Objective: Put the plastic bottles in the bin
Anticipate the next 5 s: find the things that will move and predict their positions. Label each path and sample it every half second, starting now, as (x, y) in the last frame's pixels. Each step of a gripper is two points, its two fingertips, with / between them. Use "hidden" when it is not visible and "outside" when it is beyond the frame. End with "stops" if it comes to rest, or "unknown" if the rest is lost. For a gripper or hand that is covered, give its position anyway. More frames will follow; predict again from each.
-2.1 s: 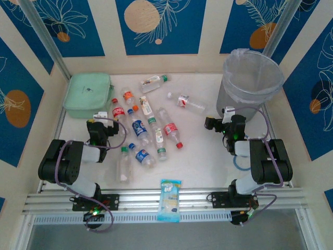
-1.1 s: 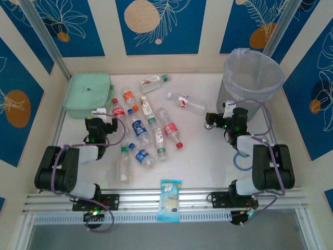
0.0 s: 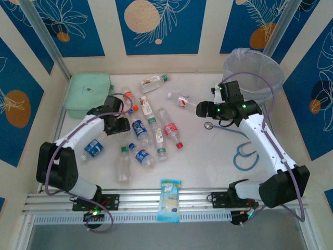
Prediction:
red-capped cola bottle: (120, 116) (120, 116) (119, 111) (163, 92) (173, 87) (220, 59) (262, 52) (251, 64) (243, 77) (240, 84) (239, 88)
blue-label water bottle: (95, 146) (98, 147) (102, 149) stops
gray bin with liner: (249, 85) (249, 85) (249, 85) (249, 85) (249, 85) (249, 85) (249, 85) (248, 85) (246, 86) (243, 86) (242, 86)
robot's left gripper: (115, 130)/(126, 128) (119, 129)/(127, 127) (121, 124)/(126, 123) (158, 111)/(162, 110) (166, 108)/(169, 107) (156, 112)/(166, 110) (110, 127)/(127, 127) (96, 144)/(114, 144) (96, 147)/(113, 146) (96, 148)/(115, 146) (93, 148)/(112, 142)
robot's right gripper: (200, 111)/(214, 112) (198, 111)/(211, 112) (190, 107)/(200, 109) (168, 99)/(179, 103) (170, 95)/(175, 98) (214, 69)/(220, 71) (253, 62)/(260, 65) (243, 77)/(249, 80) (236, 91)/(242, 93) (229, 97)/(238, 101) (229, 86)/(246, 93)

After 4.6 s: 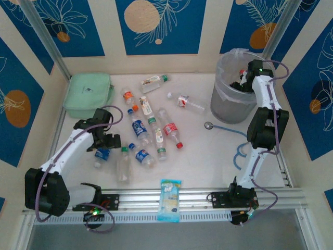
red-capped cola bottle: (240, 85) (239, 89) (239, 92) (239, 92) (239, 92) hidden (239, 92) (239, 92) (239, 92) (239, 92) hidden
blue-label water bottle: (105, 149) (105, 149) (106, 146) (112, 138) (119, 129) (121, 129) (120, 128) (149, 108) (161, 109) (170, 106) (198, 88)
robot's left gripper: (96, 147)/(115, 145) (93, 148)/(112, 143) (98, 154)/(110, 150) (105, 138)/(111, 136) (101, 133)/(119, 127) (112, 134)/(126, 127) (117, 132)/(125, 128) (144, 115)/(150, 114) (156, 115)/(162, 115) (160, 116)/(165, 117) (144, 115)/(159, 119)
robot's right gripper: (228, 97)/(238, 102) (231, 83)/(247, 91) (232, 64)/(244, 76) (222, 80)/(232, 89) (216, 85)/(228, 93) (206, 98)/(218, 105) (188, 97)/(200, 103) (155, 101)/(167, 103) (160, 98)/(169, 101) (166, 95)/(173, 97) (216, 63)/(225, 66)

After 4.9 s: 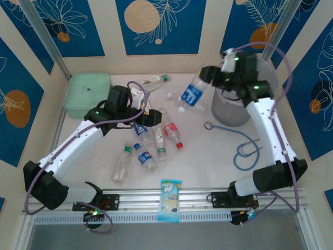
blue-label water bottle: (195, 89) (213, 86) (231, 84) (237, 91) (237, 93) hidden hidden hidden hidden hidden hidden
green-necked clear bottle: (122, 164) (122, 164) (122, 164) (122, 164) (122, 164) (123, 164) (124, 164) (125, 164) (125, 164) (135, 134) (164, 110)
robot's left gripper: (148, 114)/(162, 117) (133, 127)/(149, 130) (124, 139)/(141, 144) (121, 149)/(139, 153) (116, 161)/(135, 162) (113, 167)/(131, 168) (117, 168)/(129, 168) (115, 166)/(134, 166) (120, 171)/(131, 169) (131, 140)/(139, 140) (159, 121)/(165, 121)
robot's right gripper: (200, 74)/(208, 77) (255, 51)/(266, 54) (246, 66)/(255, 68) (236, 83)/(244, 85) (234, 85)/(246, 90) (239, 74)/(256, 80) (244, 66)/(261, 74) (233, 75)/(248, 83) (227, 79)/(241, 86) (213, 79)/(223, 84) (177, 95)/(184, 99)

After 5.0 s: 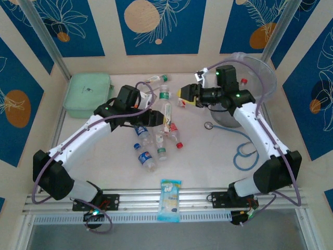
green-necked clear bottle: (164, 110) (174, 114) (192, 90) (210, 67) (234, 65) (235, 80) (233, 85) (231, 90) (229, 93) stops
robot's left gripper: (159, 121)/(164, 121) (166, 125)/(171, 125) (165, 121)/(175, 122) (161, 98)/(173, 89) (156, 85)/(168, 73) (147, 96)/(159, 85) (134, 128)/(149, 121) (128, 146)/(145, 141) (133, 157)/(149, 152) (137, 160)/(152, 155) (140, 169)/(154, 162)
robot's right gripper: (178, 95)/(184, 99) (170, 99)/(175, 102) (176, 94)/(179, 96) (217, 53)/(221, 55) (240, 51)/(247, 53) (236, 69)/(243, 70) (242, 77)/(247, 79) (231, 87)/(236, 89) (229, 87)/(239, 92) (239, 72)/(254, 81) (227, 75)/(240, 85)

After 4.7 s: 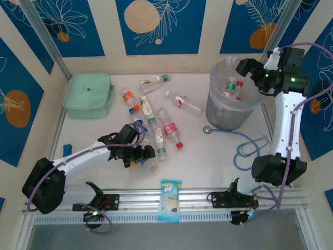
small Pepsi bottle: (145, 158) (145, 153) (150, 137) (169, 113) (178, 109) (191, 99) (209, 87) (217, 88) (225, 89) (222, 90) (221, 91)
robot's left gripper: (138, 163)/(153, 157) (141, 168)/(152, 163) (148, 143)/(157, 141) (172, 123)/(179, 123) (179, 121)/(184, 122) (180, 119)/(187, 120) (174, 119)/(185, 118) (152, 122)/(167, 117) (144, 122)/(159, 114) (142, 124)/(157, 116) (141, 124)/(157, 117)
robot's right gripper: (239, 69)/(254, 79) (216, 85)/(230, 93) (201, 108)/(210, 113) (188, 114)/(192, 117) (178, 104)/(186, 110) (181, 102)/(186, 104) (228, 65)/(234, 68) (241, 63)/(247, 66) (225, 84)/(229, 88) (220, 87)/(226, 91) (232, 72)/(241, 79)

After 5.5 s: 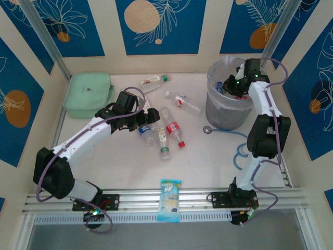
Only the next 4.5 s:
green-necked clear bottle: (153, 83) (153, 83) (153, 83) (153, 83) (153, 83) (152, 83) (152, 72) (152, 84) (155, 102) (161, 109)
robot's left gripper: (142, 124)/(157, 118) (137, 122)/(153, 117) (131, 107)/(146, 100) (138, 81)/(154, 82) (141, 84)/(155, 89) (144, 86)/(151, 89) (141, 74)/(148, 77) (138, 99)/(145, 99) (147, 117)/(153, 116) (152, 121)/(157, 121)
robot's right gripper: (223, 88)/(224, 89) (227, 89)/(229, 91) (243, 78)/(251, 85) (234, 93)/(242, 101) (233, 98)/(241, 105) (233, 102)/(240, 110) (231, 100)/(237, 108) (203, 94)/(209, 100) (168, 90)/(177, 96) (166, 87)/(169, 89)

